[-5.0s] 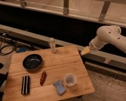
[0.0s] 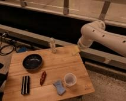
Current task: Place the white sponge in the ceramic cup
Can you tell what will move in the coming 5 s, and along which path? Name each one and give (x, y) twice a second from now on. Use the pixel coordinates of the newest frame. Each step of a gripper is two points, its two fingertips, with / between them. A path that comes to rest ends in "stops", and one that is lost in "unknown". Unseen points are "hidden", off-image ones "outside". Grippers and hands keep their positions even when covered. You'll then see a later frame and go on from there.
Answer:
robot's right gripper: (73, 54)/(84, 47) (72, 55)/(83, 47) (71, 55)/(82, 47) (62, 61)/(71, 53) (61, 64)/(70, 56) (60, 64)/(69, 55) (59, 70)/(68, 61) (57, 78)/(65, 68) (56, 78)/(64, 68) (53, 85)/(61, 74) (53, 89)/(61, 79)

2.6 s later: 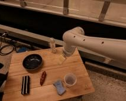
blue-grey sponge: (60, 87) (60, 87) (60, 87) (60, 87) (60, 87) (60, 87) (60, 87) (60, 88) (60, 89) (58, 91) (59, 88)
translucent white cup: (70, 80) (70, 80) (70, 80) (70, 80) (71, 80) (71, 81) (72, 81) (72, 81) stops
robot's right gripper: (60, 64)/(69, 55) (59, 73)/(67, 63) (57, 77)/(65, 67) (55, 79)/(63, 69) (53, 86)/(61, 75) (53, 90)/(61, 80) (54, 89)/(61, 80) (54, 89)/(62, 80) (55, 88)/(61, 81) (58, 85)/(58, 84) (55, 80)/(56, 79)

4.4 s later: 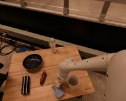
blue-grey sponge: (58, 91) (59, 88) (60, 85) (60, 83) (61, 80) (62, 77) (62, 74) (65, 74) (67, 76) (68, 77) (69, 74)
robot's right gripper: (58, 86)/(59, 83) (56, 81)/(56, 81) (52, 74)/(52, 74) (52, 72)/(53, 72) (56, 69)/(57, 69) (61, 67)/(61, 67) (65, 67)/(65, 67) (69, 68)/(70, 68) (70, 70)/(71, 69) (71, 71)/(72, 70) (73, 67)/(73, 67)

